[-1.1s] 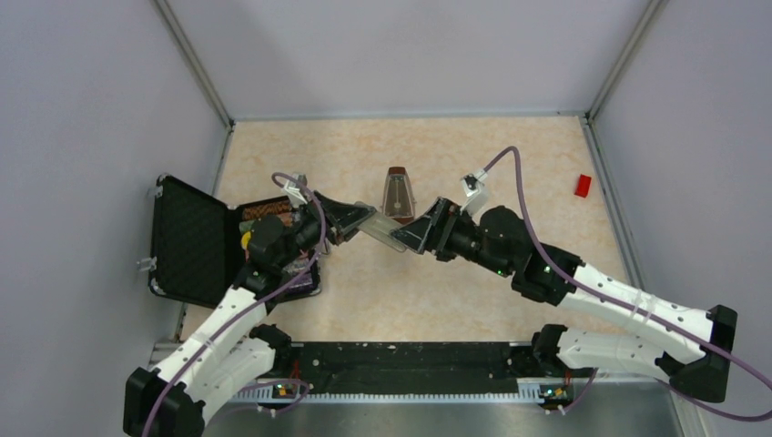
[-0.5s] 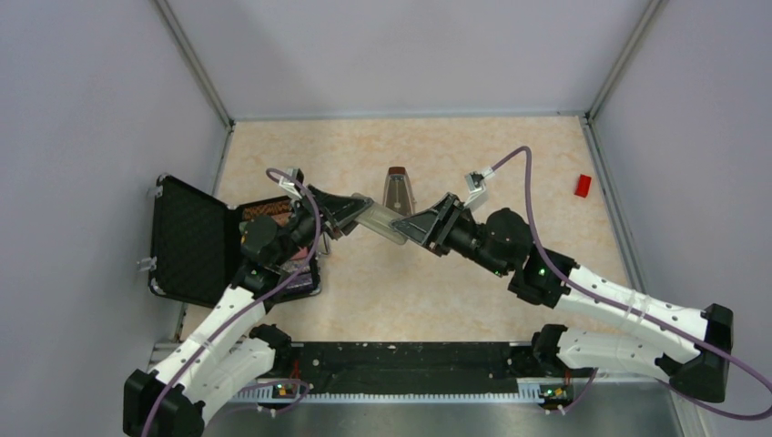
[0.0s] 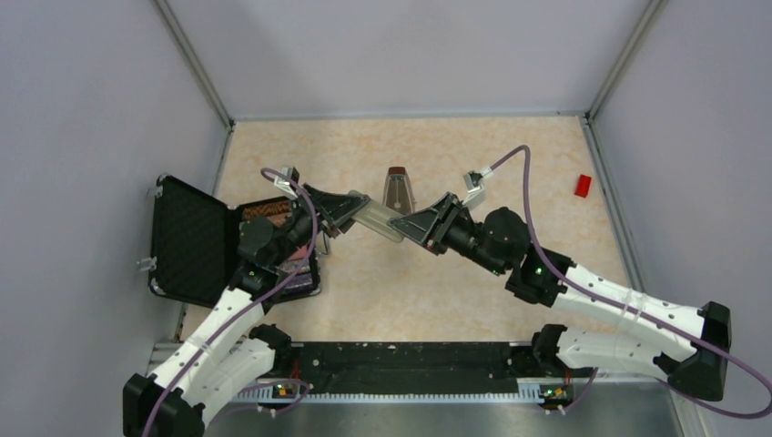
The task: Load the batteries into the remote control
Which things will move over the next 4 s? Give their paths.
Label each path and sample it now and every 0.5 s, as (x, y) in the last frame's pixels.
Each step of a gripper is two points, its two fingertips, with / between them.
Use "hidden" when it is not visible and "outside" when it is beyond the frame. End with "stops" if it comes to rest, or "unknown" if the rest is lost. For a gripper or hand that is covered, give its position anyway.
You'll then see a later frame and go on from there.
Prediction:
white remote control: (375, 216) (374, 215) (380, 232) (384, 248) (399, 252) (448, 249) (477, 253) stops
robot's left gripper: (370, 200)/(368, 196) (369, 199)/(368, 195) (376, 212)/(376, 210) (384, 229)/(384, 230) (385, 230)/(386, 236) (336, 230)/(362, 221) (326, 234)/(354, 225) (321, 234)/(350, 224) (294, 246)/(324, 236)
robot's right gripper: (390, 221)/(394, 224) (389, 222)/(393, 225) (396, 228)/(416, 224) (379, 264)/(390, 250) (382, 268)/(385, 265) (456, 253)/(462, 252) (481, 257)/(487, 254) (464, 258)/(478, 253) (505, 231)/(545, 237)

